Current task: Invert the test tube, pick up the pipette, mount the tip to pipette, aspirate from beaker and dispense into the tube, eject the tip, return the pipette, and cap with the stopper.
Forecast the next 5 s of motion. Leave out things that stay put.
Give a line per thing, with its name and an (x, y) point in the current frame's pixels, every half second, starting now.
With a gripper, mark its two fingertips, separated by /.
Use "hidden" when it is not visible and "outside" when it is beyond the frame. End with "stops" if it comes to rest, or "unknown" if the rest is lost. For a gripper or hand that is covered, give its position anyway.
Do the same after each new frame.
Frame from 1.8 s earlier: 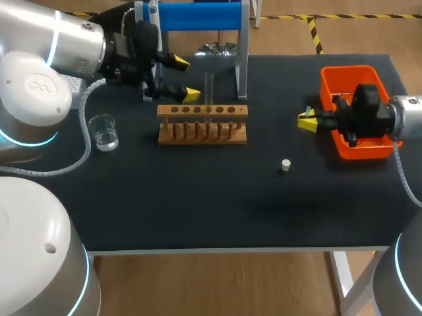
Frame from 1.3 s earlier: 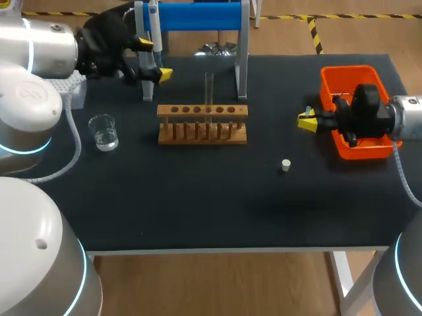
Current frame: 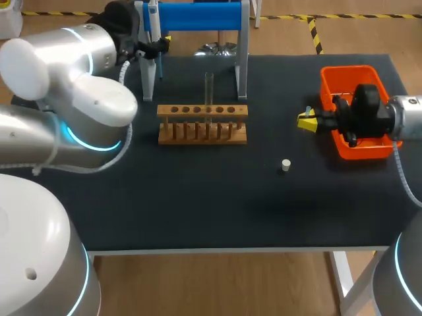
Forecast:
robot's left gripper: (139, 26)/(168, 38) (137, 23)/(168, 30) (137, 23)/(169, 26) (140, 21)/(172, 23) (145, 18)/(167, 20) (144, 14)/(162, 16) (146, 14)/(162, 15) stops

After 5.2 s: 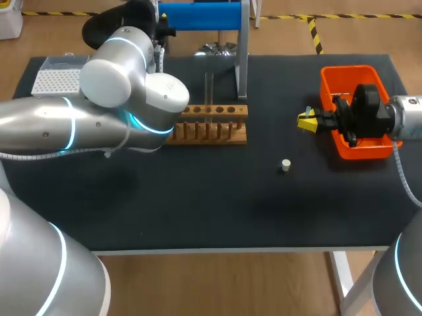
white and blue pipette: (156, 34) (156, 34) (156, 34) (156, 34) (156, 34) (157, 32) (159, 27) (162, 23) (163, 21) (162, 19) (166, 18)
robot's left gripper: (149, 15)/(162, 16) (149, 15)/(162, 16) (148, 15)/(162, 15) (148, 15)/(162, 15) (149, 14)/(162, 15) (151, 14)/(160, 15) (150, 4)/(158, 4) outside/(167, 1) outside outside outside

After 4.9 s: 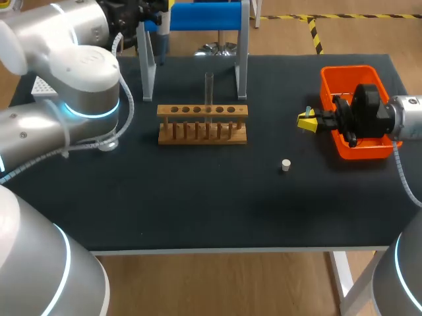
white and blue pipette: (164, 18) (174, 16) (187, 22) (184, 20) (199, 21) (215, 22) (220, 32) (219, 35) stops
robot's left gripper: outside outside outside/(196, 0) outside outside outside (228, 4)/(230, 11) (227, 7)/(228, 14) stops

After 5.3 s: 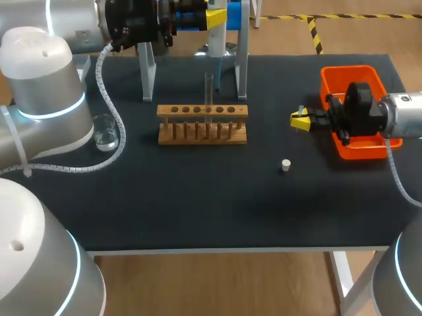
blue pipette tip: (299, 118) (272, 113) (252, 113) (238, 113) (228, 113) (223, 112) (220, 111) (218, 111) (217, 110) stops
robot's right gripper: (290, 121)/(290, 120) (263, 116)/(263, 114) (243, 115)/(243, 113) (226, 116)/(226, 115) (218, 117)/(217, 116) (213, 116)/(212, 114) (210, 115)/(210, 113) (208, 114)/(208, 113) stops

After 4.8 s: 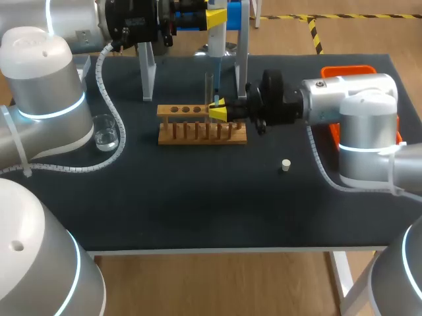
white and blue pipette: (217, 33) (217, 33) (217, 33) (217, 33) (217, 33) (217, 33) (217, 32) (217, 28) (216, 23) (216, 31) (216, 32)
blue pipette tip: (216, 108) (216, 106) (216, 105) (216, 103) (216, 102) (216, 100) (216, 99) (216, 94) (214, 88) (213, 101) (212, 104)
robot's right gripper: (206, 112)/(206, 110) (206, 110)/(206, 109) (206, 109)/(206, 107) (206, 107)/(206, 105) (206, 105)/(206, 104) (206, 104)/(206, 103) (206, 102)/(206, 101) (205, 98)/(205, 96) (204, 90)/(204, 88) (212, 112)/(209, 96) (245, 136)/(238, 110)

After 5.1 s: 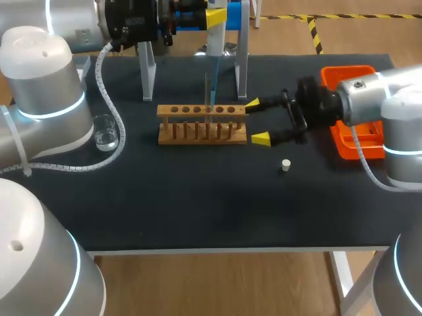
white and blue pipette: (216, 32) (216, 32) (208, 32) (150, 36) (106, 41) (88, 44) (85, 48) (83, 50) stops
blue pipette tip: (212, 104) (212, 104) (204, 101) (154, 101) (117, 103) (103, 104) (102, 108) (101, 111) stops
robot's left gripper: (225, 3)/(227, 10) (225, 3)/(227, 10) (216, 3)/(218, 10) (154, 12)/(155, 20) (102, 14)/(104, 21) (87, 18)/(89, 25) (85, 24)/(87, 31) stops
robot's right gripper: (249, 138)/(242, 112) (254, 140)/(246, 114) (253, 140)/(246, 114) (253, 140)/(246, 114) (253, 140)/(246, 114) (253, 140)/(246, 114) (253, 140)/(246, 114) (253, 140)/(246, 114) (253, 140)/(246, 114) (253, 140)/(246, 114) (241, 145)/(236, 118)

